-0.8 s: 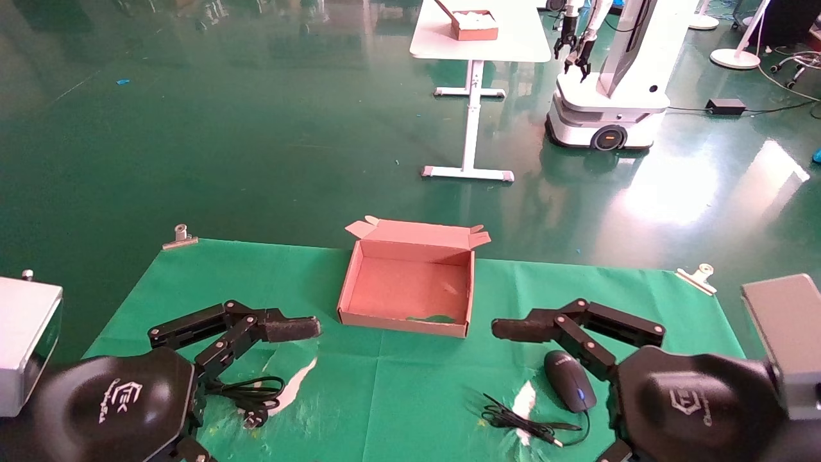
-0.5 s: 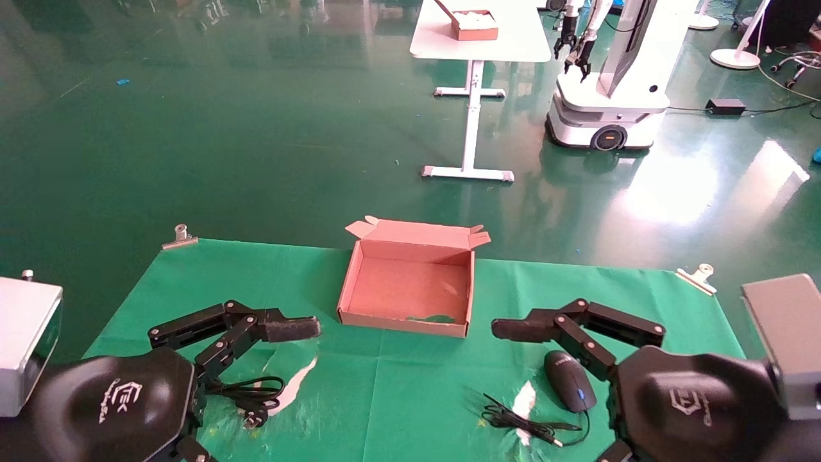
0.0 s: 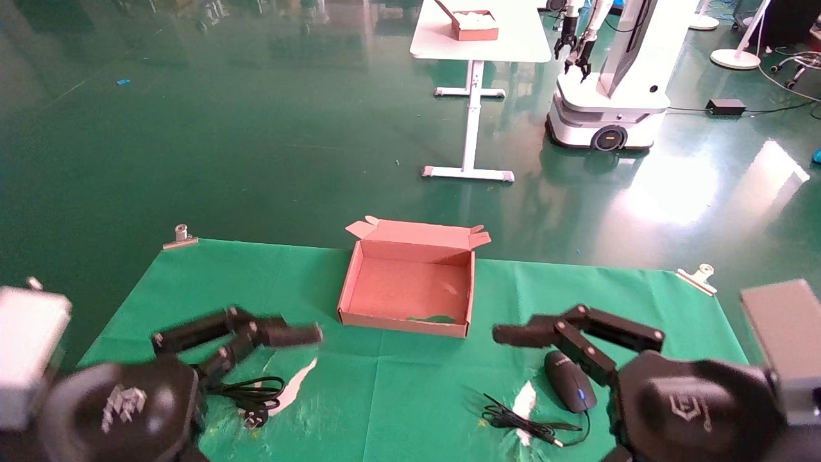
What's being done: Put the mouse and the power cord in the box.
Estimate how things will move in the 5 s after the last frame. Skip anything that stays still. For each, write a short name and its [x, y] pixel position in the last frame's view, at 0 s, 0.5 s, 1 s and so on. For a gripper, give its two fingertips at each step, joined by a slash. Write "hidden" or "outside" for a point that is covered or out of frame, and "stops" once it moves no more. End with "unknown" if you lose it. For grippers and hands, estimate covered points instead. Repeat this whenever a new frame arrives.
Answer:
black wired mouse: [570, 381] [570, 381] [570, 381] [570, 381] [570, 381] [570, 381] [570, 381] [570, 381] [546, 298] [481, 297] [416, 297]
black coiled power cord: [233, 397] [233, 397] [233, 397] [233, 397] [233, 397] [235, 395] [240, 384] [240, 382] [262, 258] [264, 233] [266, 208]
robot's left gripper: outside/[318, 378] [268, 459]/[280, 391] [226, 410]/[239, 359] [217, 406]/[230, 356] [217, 401]/[228, 355] [221, 397]/[230, 363] [226, 387]/[229, 374] [233, 385]/[234, 378] [273, 253]/[269, 250] [264, 147]/[259, 145] [271, 208]/[267, 204]
robot's right gripper: [512, 457]/[517, 352] outside/[552, 391] [559, 445]/[558, 388] [553, 444]/[551, 390] [554, 442]/[553, 390] [550, 434]/[549, 397] [547, 423]/[547, 408] [544, 395]/[544, 390] [527, 234]/[528, 229] [447, 226]/[449, 222] [434, 243]/[437, 238]

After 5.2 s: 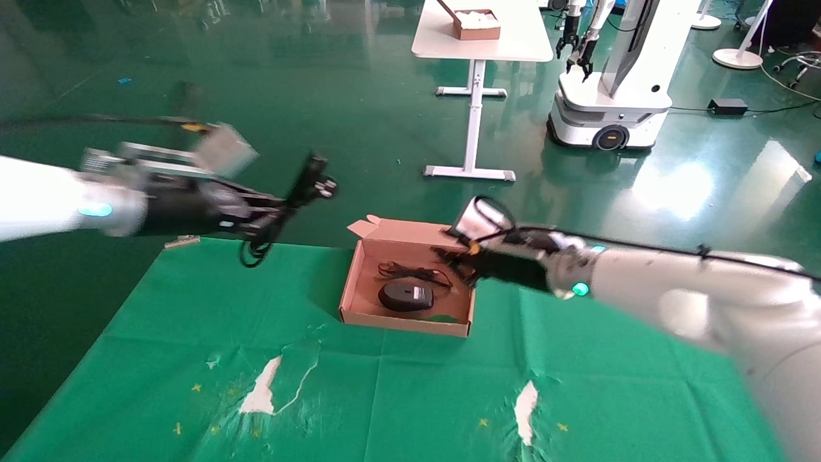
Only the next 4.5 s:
black coiled power cord: [287, 209] [416, 267] [413, 249] [415, 268] [416, 280] stops
robot's left gripper: [308, 226]/[305, 221] [396, 259]/[396, 253] [408, 252]/[407, 244] [415, 279]/[410, 260] [409, 306]/[394, 265] [380, 339]/[361, 277] [329, 420]/[321, 322] outside/[305, 351] outside/[307, 346] [308, 460]/[308, 345]
robot's right gripper: [454, 217]/[458, 210] [529, 166]/[541, 137] [539, 178]/[558, 126] [535, 192]/[560, 132] [527, 221]/[553, 159] [517, 278]/[539, 208] [504, 389]/[515, 293] outside/[504, 346] [501, 448]/[507, 335] [501, 443]/[507, 332]

